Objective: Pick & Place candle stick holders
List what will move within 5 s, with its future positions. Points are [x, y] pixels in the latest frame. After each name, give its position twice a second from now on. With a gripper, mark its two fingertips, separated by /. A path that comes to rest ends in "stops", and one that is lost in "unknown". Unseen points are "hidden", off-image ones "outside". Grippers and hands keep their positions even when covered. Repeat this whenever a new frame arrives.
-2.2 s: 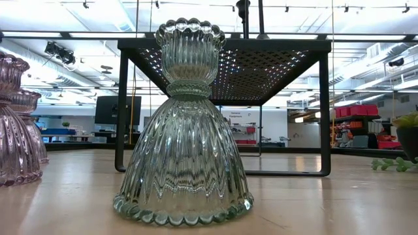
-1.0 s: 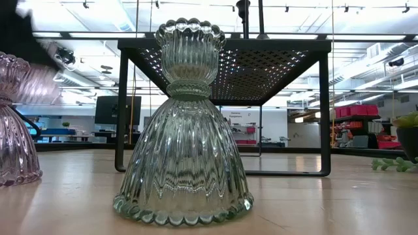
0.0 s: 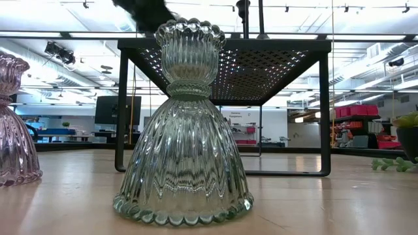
robot's left gripper: [181, 34]/[183, 30] [210, 62]/[213, 58] [210, 63]/[212, 59] [208, 65]/[211, 62] [207, 66]/[211, 61] [206, 68]/[210, 63] [204, 67]/[210, 60] [162, 60]/[162, 46] [82, 12]/outside outside outside

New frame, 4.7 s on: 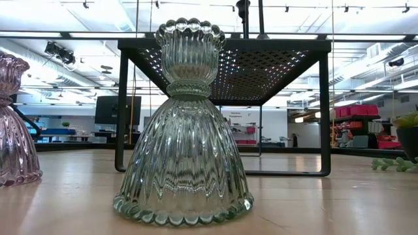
pink glass candlestick holder: [3, 122] [3, 122] [14, 123] [7, 116] [52, 1] [153, 20] hidden hidden hidden hidden hidden
robot's left gripper: outside [3, 96]/outside [29, 101]/[13, 96] [18, 95]/[2, 85] outside [161, 8]/outside [200, 41]/[201, 34] [206, 51]/[207, 44] [205, 48]/[207, 35] [187, 24]/[185, 7] outside

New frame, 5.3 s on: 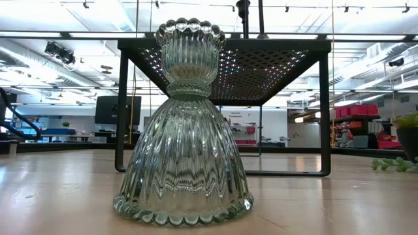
pale green glass candlestick holder: [185, 125] [185, 125] [185, 125] [189, 125] [191, 125] [191, 125] [192, 125] [210, 127] [255, 128] [273, 127] [280, 127]
black perforated metal shelf: [224, 104] [224, 104] [224, 104] [226, 104] [230, 104] [234, 104] stops
robot's left gripper: outside [23, 40]/outside [101, 81]/[66, 54] [160, 101]/[153, 85] [165, 87]/[153, 63] [178, 65]/[169, 28] [180, 63]/[171, 22] [187, 69]/[179, 30] [233, 91]/[241, 58] [250, 71]/[265, 27] [283, 92]/[309, 55]

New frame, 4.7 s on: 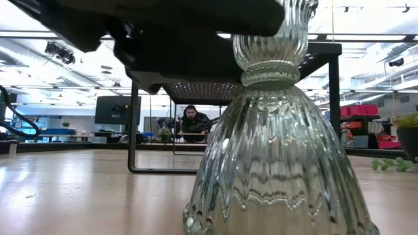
pale green glass candlestick holder: [276, 127] [283, 127] [292, 71] [294, 10] hidden hidden [220, 20] [208, 17] [148, 6] [121, 7] [116, 16]
robot's left gripper: [263, 72]/[281, 25] [285, 94]/[306, 69] [292, 68]/[304, 44] outside outside [218, 12]/[221, 5] [217, 23]/[223, 11] [216, 23]/[221, 12] outside outside outside

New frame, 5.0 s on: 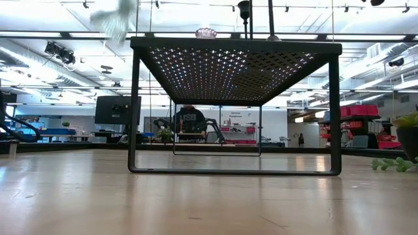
pale green glass candlestick holder: [116, 16] [146, 69] [177, 122] [189, 143] [189, 143] [189, 143] [189, 143] [189, 143] [192, 143] [191, 143] [170, 135]
robot's left gripper: outside outside [116, 20]/[111, 14] [121, 42]/[117, 35] [121, 80]/[120, 75] [131, 102]/[132, 99] [143, 116]/[145, 115] [160, 144]/[162, 147] [170, 146]/[172, 148] [170, 152]/[170, 152] [148, 147]/[148, 147]
robot's right gripper: outside [326, 6]/[330, 16] [319, 17]/[323, 25] [319, 14]/[322, 24] [319, 13]/[322, 24] [320, 5]/[319, 18] stops

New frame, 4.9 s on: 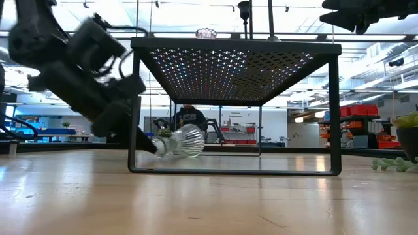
pale green glass candlestick holder: [179, 142] [133, 106] [132, 22] [145, 2] [177, 0] [193, 4] [199, 10] [201, 13] [207, 16] stops
robot's left gripper: [156, 152]/[156, 152] [105, 102]/[105, 102] [84, 6]/[84, 6] outside outside outside outside outside outside outside [110, 17]/[110, 16]
robot's right gripper: [320, 6]/[319, 19] [320, 6]/[319, 19] [320, 6]/[319, 19] [320, 5]/[319, 18] [320, 5]/[319, 18] [320, 6]/[319, 18] [320, 7]/[319, 19] [320, 10]/[319, 21] [320, 10]/[319, 21] [320, 9]/[319, 22] [316, 30]/[315, 42]

